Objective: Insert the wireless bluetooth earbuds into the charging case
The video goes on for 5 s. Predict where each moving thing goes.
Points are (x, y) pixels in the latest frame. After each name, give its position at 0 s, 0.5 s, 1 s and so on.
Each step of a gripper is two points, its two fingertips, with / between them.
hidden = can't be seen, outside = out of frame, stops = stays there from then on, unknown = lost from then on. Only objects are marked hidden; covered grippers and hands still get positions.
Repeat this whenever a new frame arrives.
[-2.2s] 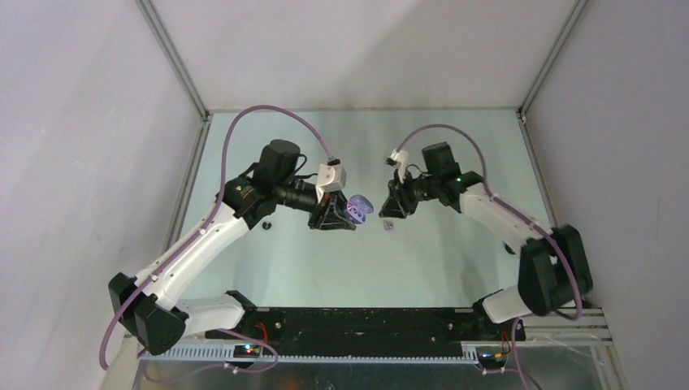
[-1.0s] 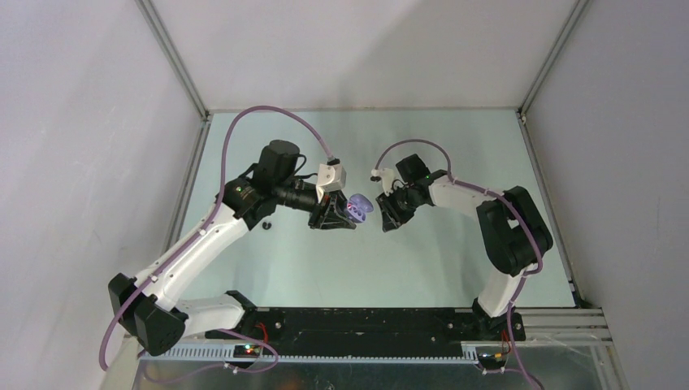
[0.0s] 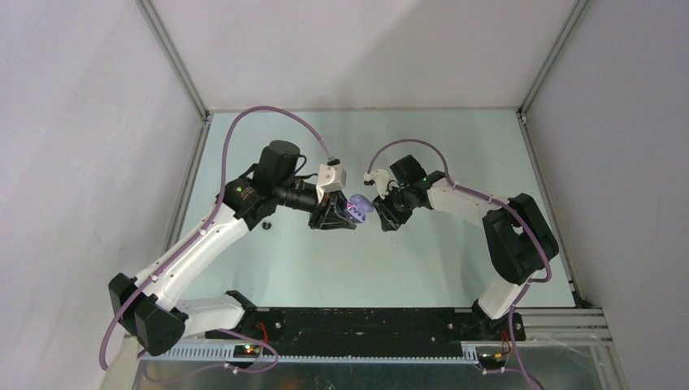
robot's right gripper: (383, 229)/(388, 222) (385, 230)/(390, 225) (386, 229)/(390, 222) (391, 222)/(394, 216) (389, 225)/(392, 216) (388, 228)/(390, 223) (386, 219)/(388, 216) (400, 220)/(404, 218) (397, 215)/(405, 207) (392, 224)/(398, 217) (395, 229)/(400, 221)

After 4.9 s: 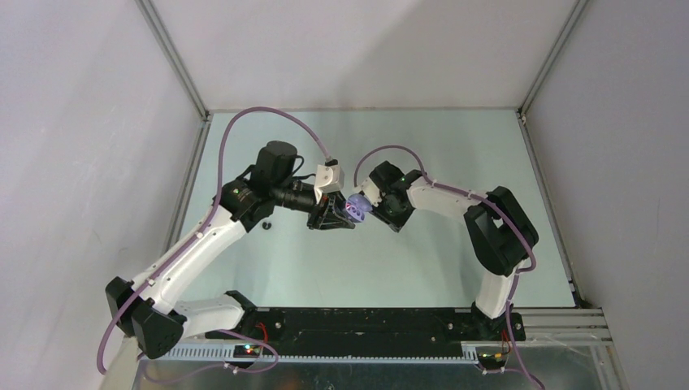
robot's right gripper: (395, 229)/(400, 222) (396, 227)/(401, 219) (399, 225)/(403, 218) (402, 219)/(404, 214) (402, 213)/(404, 210) (407, 207)/(408, 204) (418, 196)/(420, 193) (419, 194)/(422, 190) (430, 203)/(433, 199) (418, 209)/(421, 206) (403, 220)/(405, 216)

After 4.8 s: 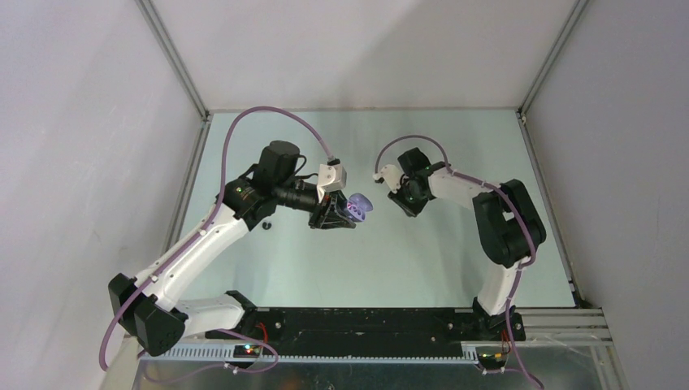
robot's right gripper: (408, 215)/(410, 211) (402, 219)/(405, 213) (400, 217)/(403, 210) (400, 213)/(402, 206) (402, 212)/(404, 207) (403, 212)/(404, 208) (407, 210)/(409, 206) (410, 204)/(410, 202) (407, 198)/(407, 196) (412, 203)/(413, 199) (405, 214)/(406, 208)

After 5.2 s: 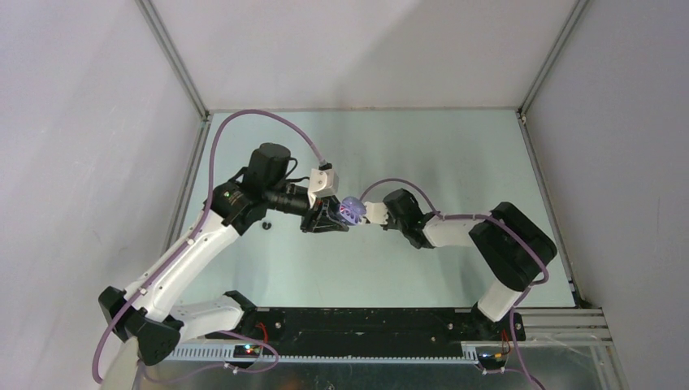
purple charging case: (351, 211) (348, 208) (343, 201) stops
robot's left gripper: (350, 218)/(349, 227) (347, 214)/(347, 224) (343, 208)/(343, 217) stops
robot's right gripper: (405, 212)/(406, 205) (418, 212)/(419, 205) (407, 210)/(408, 203) (409, 206)/(409, 199) (410, 202)/(410, 196) (409, 199)/(410, 192) (408, 197)/(408, 188) (407, 195)/(407, 185) (406, 192)/(406, 187) (405, 192)/(405, 192) (408, 177)/(408, 177)

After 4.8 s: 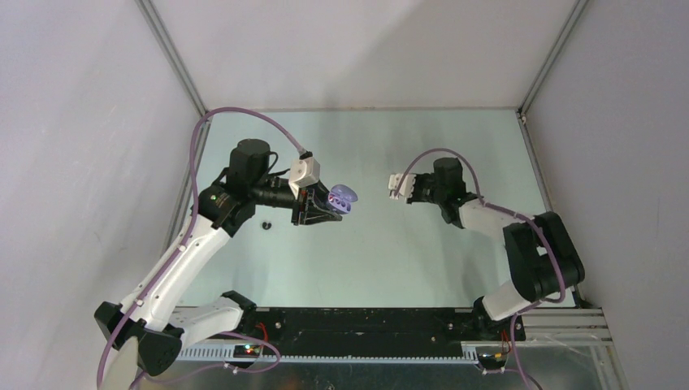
purple charging case: (341, 199) (346, 198) (351, 194) stops
purple earbud: hidden (404, 170) (390, 179) (378, 192) (369, 201) (365, 201) (362, 200) stops
robot's left gripper: (343, 207)/(343, 216) (346, 207)/(346, 216) (353, 204)/(353, 212) (356, 203)/(356, 211) stops
robot's right gripper: (406, 181)/(406, 180) (408, 171)/(409, 171) (397, 172)/(397, 172) (375, 191)/(375, 191) (368, 197)/(368, 197) (364, 200)/(364, 199) (363, 197)/(363, 197) (364, 197)/(363, 196) (365, 196)/(365, 196) (363, 199)/(363, 198) (361, 207)/(359, 198)

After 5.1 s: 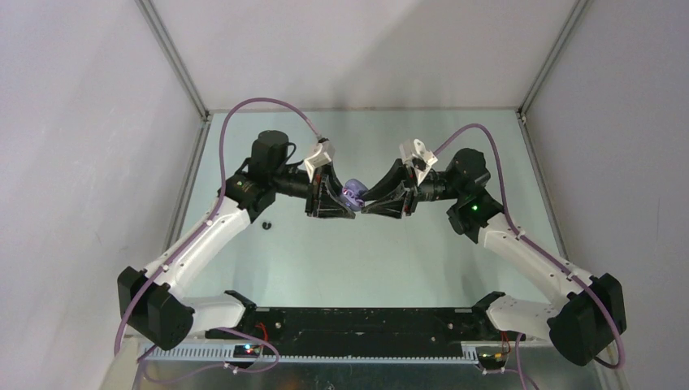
purple charging case: (354, 195) (355, 196) (355, 202) (355, 207) (354, 213) (350, 197) (323, 163) (286, 157) (263, 175) (266, 184) (297, 185)
robot's left gripper: (357, 208)/(356, 215) (357, 209)/(356, 216) (356, 211)/(355, 219) (356, 221)/(355, 229) (357, 220)/(356, 228) (355, 204)/(356, 212) (324, 168)/(328, 174) (287, 164)/(292, 166) (264, 185)/(270, 184) (266, 200)/(272, 198) (294, 184)/(300, 184)
robot's right gripper: (361, 208)/(359, 198) (377, 205)/(374, 193) (370, 210)/(368, 199) (365, 192)/(366, 184) (365, 208)/(365, 200) (383, 194)/(389, 166) (399, 178)/(413, 151) (404, 174)/(419, 148) (404, 174)/(420, 148) (409, 173)/(424, 148) (411, 172)/(426, 147)

